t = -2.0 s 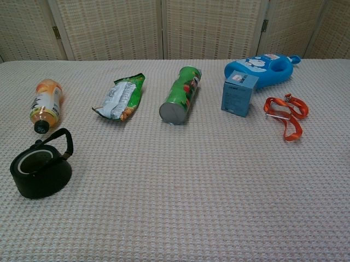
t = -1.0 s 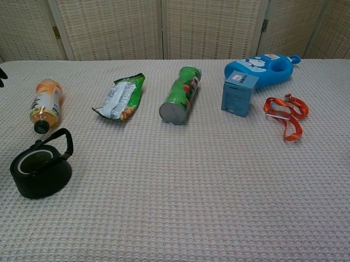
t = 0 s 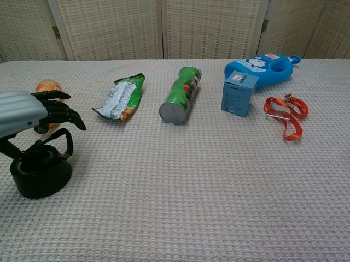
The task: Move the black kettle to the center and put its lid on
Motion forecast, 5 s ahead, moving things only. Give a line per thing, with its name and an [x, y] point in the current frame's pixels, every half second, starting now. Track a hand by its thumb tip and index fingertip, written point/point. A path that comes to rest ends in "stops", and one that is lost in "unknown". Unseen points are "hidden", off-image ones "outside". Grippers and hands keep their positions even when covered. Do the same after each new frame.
black kettle: [43, 167] [37, 171] [43, 169] [89, 147] [120, 144] [171, 146] [209, 147] [231, 151] [230, 155] [229, 157] [229, 158]
left robot hand: [30, 158]/[85, 129] [54, 153]/[69, 146] [54, 146]/[60, 147] [61, 116]/[71, 111] [114, 105]/[126, 102] [172, 108]/[182, 105] [221, 114]/[228, 110] [240, 117]/[247, 114] [235, 126]/[241, 122] [226, 145]/[266, 89] [193, 143]/[242, 88]

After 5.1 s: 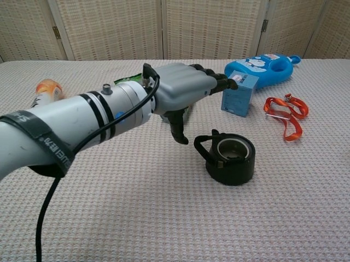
black kettle lid with brown knob: hidden hidden hidden hidden hidden hidden hidden hidden hidden [323, 133] [253, 127]
left robot hand: [186, 143]/[237, 88] [112, 92]/[142, 44] [27, 80]/[50, 37] outside outside outside outside outside outside outside outside
right robot hand: outside outside outside outside [349, 161]/[346, 128] [349, 170]/[348, 142] outside outside outside [325, 145]/[309, 121] [255, 139]/[237, 117]

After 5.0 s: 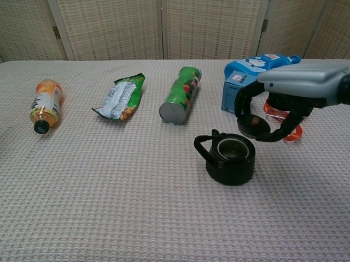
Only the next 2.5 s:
black kettle lid with brown knob: [254, 126] [238, 137] [233, 142] [232, 146] stops
right robot hand: [256, 139]/[238, 116] [242, 151]/[224, 127] [241, 156]/[217, 126] [246, 161]/[213, 125] [254, 164]/[222, 129] [306, 121]/[277, 81]

